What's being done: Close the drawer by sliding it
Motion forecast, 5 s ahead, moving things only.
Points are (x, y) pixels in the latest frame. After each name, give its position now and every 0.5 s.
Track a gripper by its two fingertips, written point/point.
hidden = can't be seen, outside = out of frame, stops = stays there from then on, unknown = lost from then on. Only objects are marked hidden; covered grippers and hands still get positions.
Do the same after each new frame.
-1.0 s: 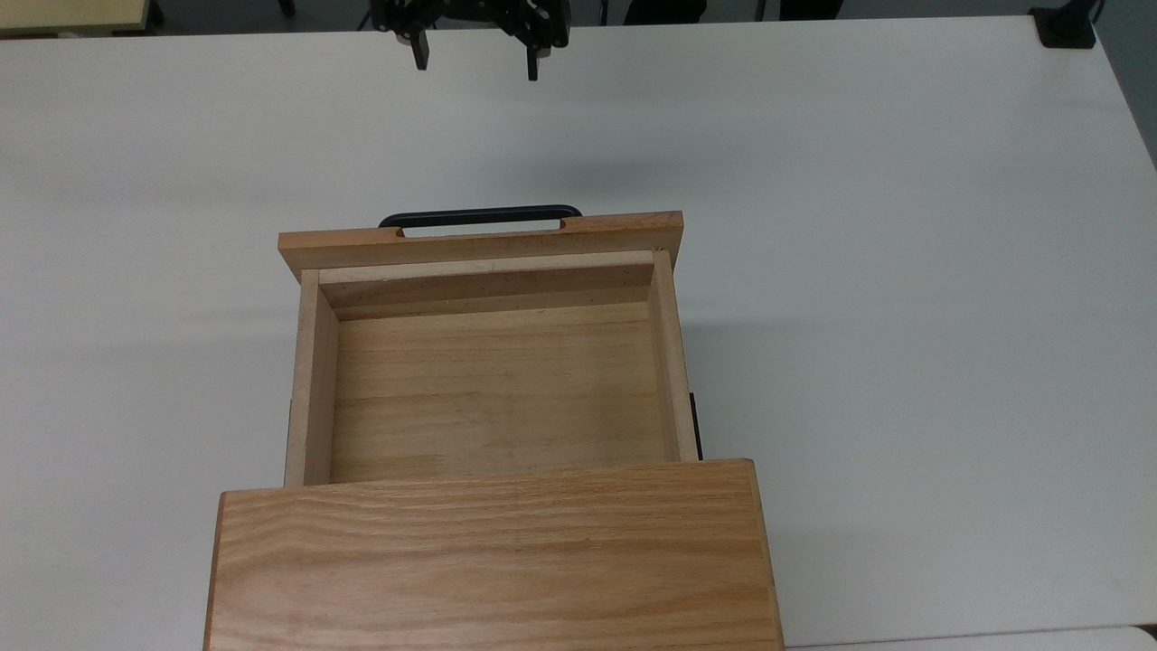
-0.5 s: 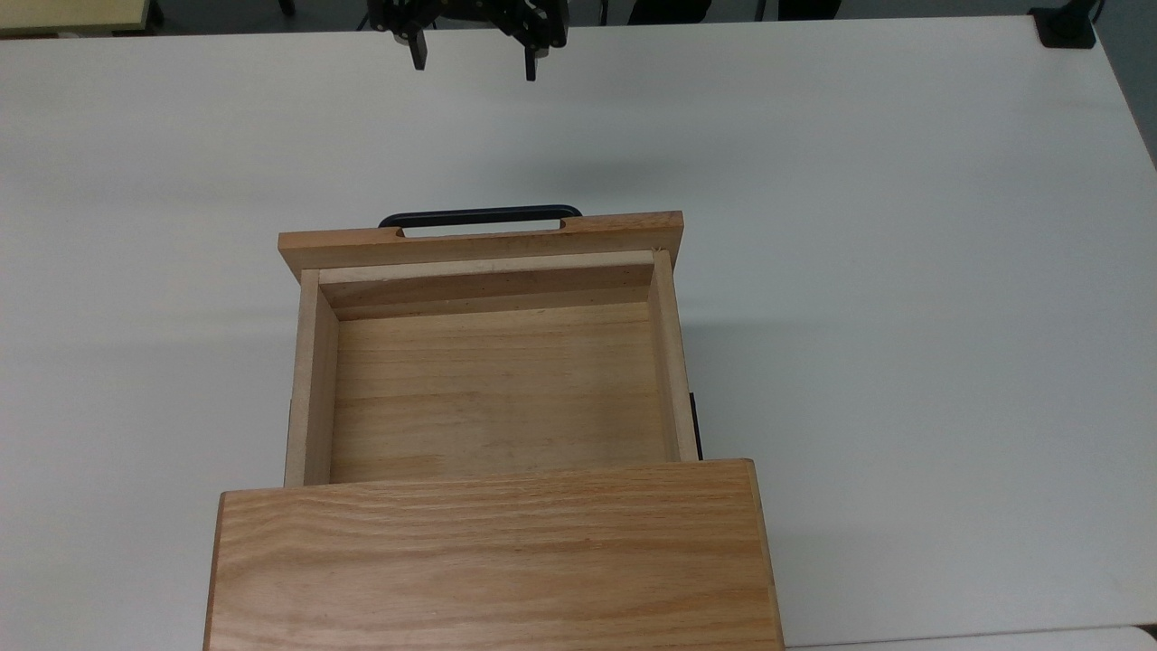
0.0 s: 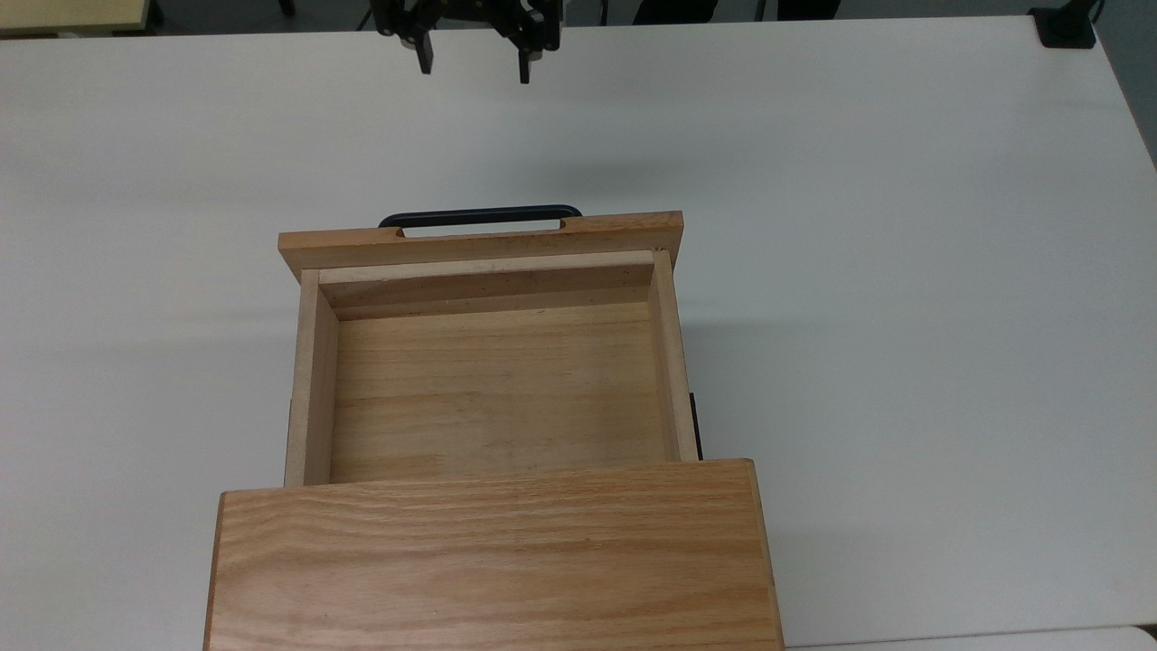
wooden drawer with black handle: (490, 376) (490, 376) (490, 376) (490, 379) (492, 440) (494, 551) (497, 619) stops
gripper: (435, 73)/(524, 80) (474, 91)/(486, 92) (478, 141)/(482, 141) (482, 221)/(486, 220) (480, 308)/(483, 308) (484, 409)/(489, 409) (495, 486)/(499, 485) (495, 488)/(499, 488) (495, 408)/(500, 408) (487, 232)/(491, 232) (465, 99)/(472, 99)

